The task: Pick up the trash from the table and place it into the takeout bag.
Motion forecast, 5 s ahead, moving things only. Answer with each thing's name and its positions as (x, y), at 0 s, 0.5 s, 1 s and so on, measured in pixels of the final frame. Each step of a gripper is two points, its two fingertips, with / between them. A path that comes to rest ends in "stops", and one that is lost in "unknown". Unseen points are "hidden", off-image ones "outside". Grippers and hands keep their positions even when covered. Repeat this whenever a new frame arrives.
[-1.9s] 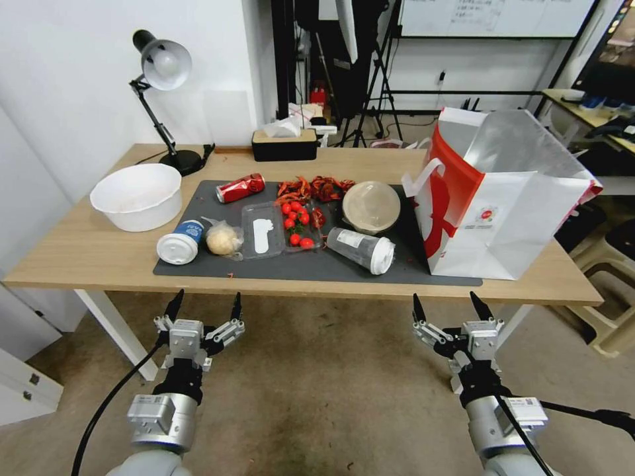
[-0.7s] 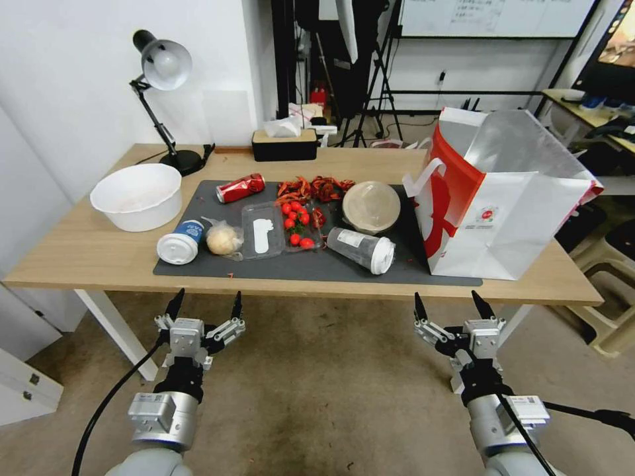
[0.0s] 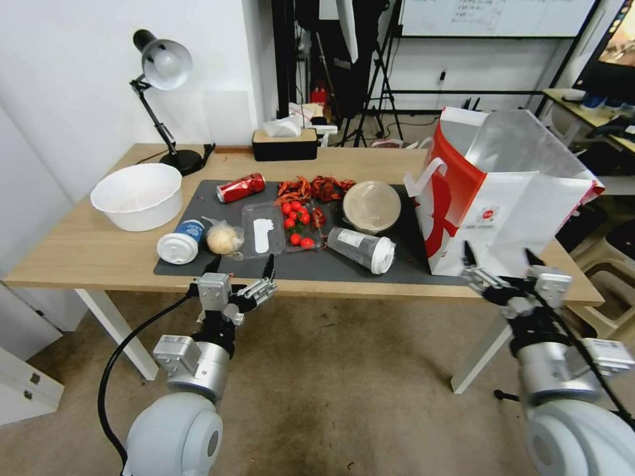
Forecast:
clear plastic cup with white lid: (360, 249) (360, 249) (360, 249) (360, 249) (360, 249) (359, 247) (378, 220) (475, 101) (527, 110) hidden hidden
robot's left gripper: (222, 257)/(272, 257) (219, 261)/(269, 261) (215, 264)/(265, 263) (213, 265)/(263, 263) (212, 265)/(262, 264) (211, 265)/(261, 264) (211, 266)/(261, 264) (211, 266)/(261, 264) (215, 267)/(266, 266) stops
robot's right gripper: (513, 248)/(457, 241) (446, 250)/(401, 250) (411, 243)/(374, 247) (407, 241)/(371, 246) (403, 239)/(368, 245) (390, 241)/(368, 246) (384, 245)/(363, 249) (385, 240)/(363, 245) (485, 113)/(452, 110) (580, 118)/(523, 108) (565, 92)/(516, 79)

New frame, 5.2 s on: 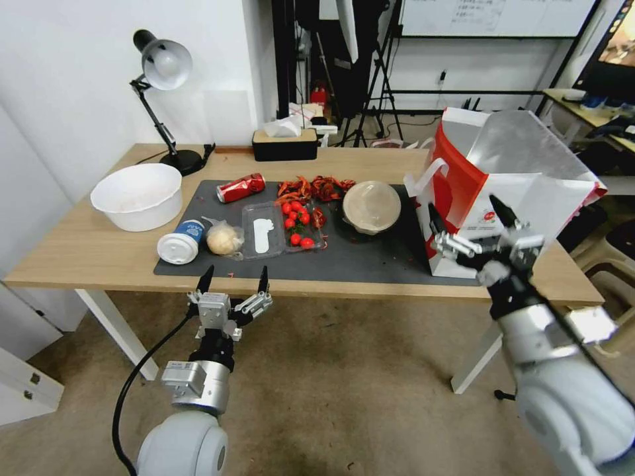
beige disposable bowl: (371, 207) (371, 207) (371, 207) (371, 207) (371, 207) (369, 207) (368, 206) (377, 161) (436, 94) (503, 91) (482, 143)
robot's right gripper: (528, 111)/(479, 106) (489, 199)/(431, 207) (466, 265)/(412, 268) (449, 268)/(401, 265) (401, 235)/(370, 218) (377, 233)/(363, 222) (370, 231)/(370, 230) (371, 232)/(371, 232) (378, 223)/(378, 223) (381, 181)/(381, 181) (531, 121)/(505, 116)

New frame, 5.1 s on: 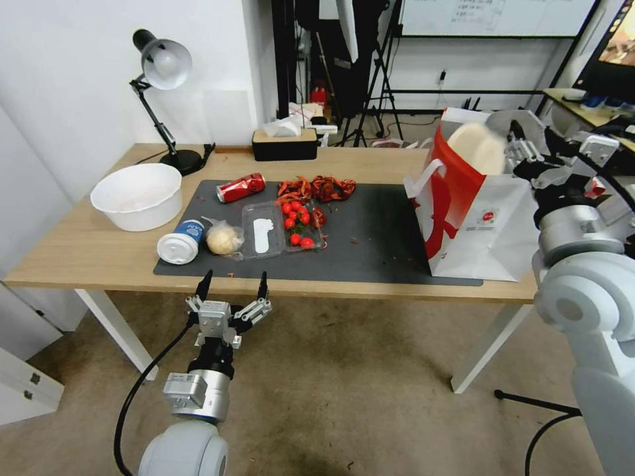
blue paper cup with white lid: (182, 241) (182, 241) (182, 241) (182, 241) (182, 241) (182, 241) (182, 241) (181, 239) (181, 228) (202, 176) (269, 133)
robot's left gripper: (216, 273)/(267, 274) (214, 273)/(265, 274) (214, 272)/(265, 274) (214, 272)/(264, 274) (214, 273)/(264, 275) (215, 273)/(265, 275) (209, 268)/(258, 272) (167, 248)/(216, 250) (167, 234)/(197, 236) (167, 237)/(195, 239) (167, 238)/(195, 241)
robot's right gripper: (545, 133)/(510, 128) (567, 145)/(507, 133) (520, 118)/(470, 110) (485, 194)/(425, 204) (493, 235)/(435, 241) (494, 282)/(441, 279) (490, 273)/(437, 270) (487, 264)/(434, 262) stops

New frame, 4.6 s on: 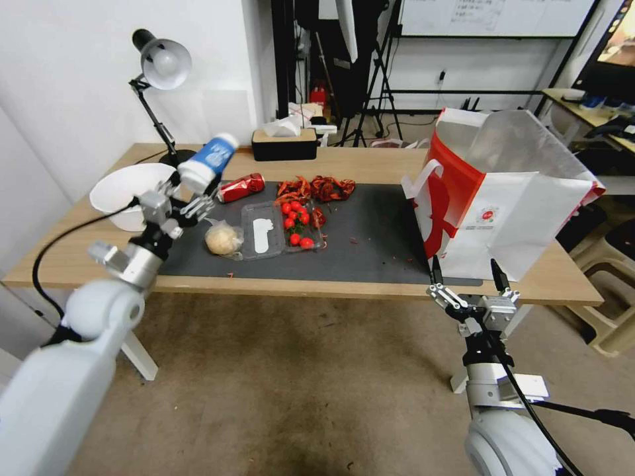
blue paper cup with white lid: (207, 164) (284, 125) (431, 76) (485, 109) hidden hidden hidden hidden hidden hidden hidden
robot's left gripper: (167, 238)/(195, 240) (166, 233)/(194, 236) (185, 176)/(214, 184) (217, 147)/(241, 160) (229, 135)/(259, 153) (294, 102)/(327, 127) (458, 70)/(495, 104) (474, 110)/(507, 145) (393, 73)/(431, 93) (249, 124)/(286, 134) (206, 152)/(248, 162)
robot's right gripper: (486, 260)/(431, 259) (486, 261)/(432, 258) (488, 260)/(434, 258) (492, 260)/(437, 257) (493, 258)/(438, 254) (499, 256)/(444, 253) (506, 254)/(451, 249) (508, 256)/(452, 250) (509, 254)/(453, 248) (504, 252)/(448, 247) (503, 253)/(447, 248)

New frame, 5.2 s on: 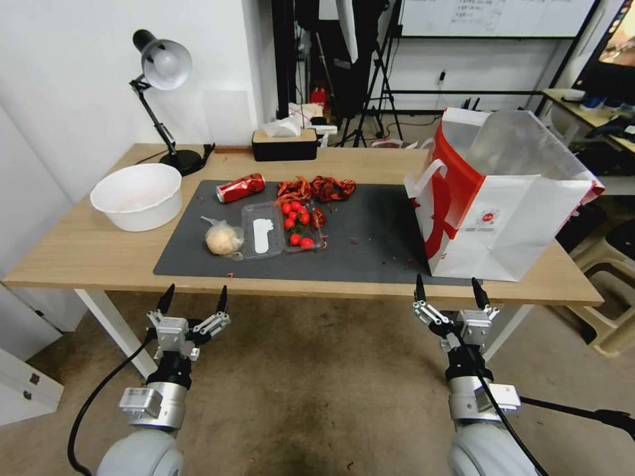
plastic-wrapped bun: (224, 239) (224, 239) (224, 239) (224, 239) (226, 234) (229, 217) (301, 157) (400, 113) (478, 110) (496, 147) hidden
robot's left gripper: (197, 167)/(240, 177) (171, 230)/(219, 235) (174, 282)/(224, 284) (194, 265)/(238, 271) (216, 239)/(230, 241) (220, 240)/(222, 240) (221, 239)/(222, 240) (223, 228)/(224, 228) (303, 145)/(303, 145) (465, 99)/(478, 111) (480, 124)/(508, 158)
robot's right gripper: (503, 253)/(447, 248) (500, 259)/(444, 255) (474, 276)/(422, 274) (470, 280)/(418, 277) (467, 277)/(415, 274) (469, 275)/(418, 272) (470, 275)/(418, 272) (470, 275)/(418, 272) (473, 274)/(421, 271) (478, 272)/(425, 268) (481, 272)/(428, 267)

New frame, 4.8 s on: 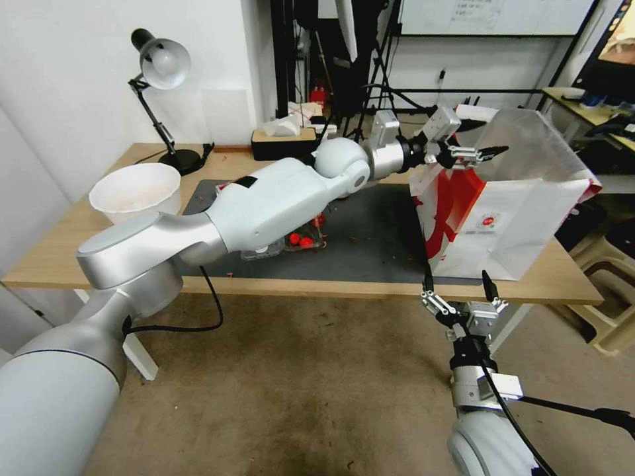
robot's left gripper: (484, 121)/(506, 145) (475, 111)/(506, 146) (286, 85)/(320, 97) (211, 154)/(249, 162) (197, 217)/(240, 224) (188, 255)/(233, 257) (182, 267)/(227, 267) (191, 247)/(235, 254) (201, 214)/(240, 227) (223, 175)/(252, 196) (234, 170)/(253, 195)
robot's right gripper: (480, 272)/(428, 267) (481, 271)/(428, 267) (477, 275)/(424, 271) (471, 275)/(418, 272) (468, 279)/(416, 275) (463, 283)/(411, 280) (463, 283)/(411, 279) (465, 283)/(413, 279) stops

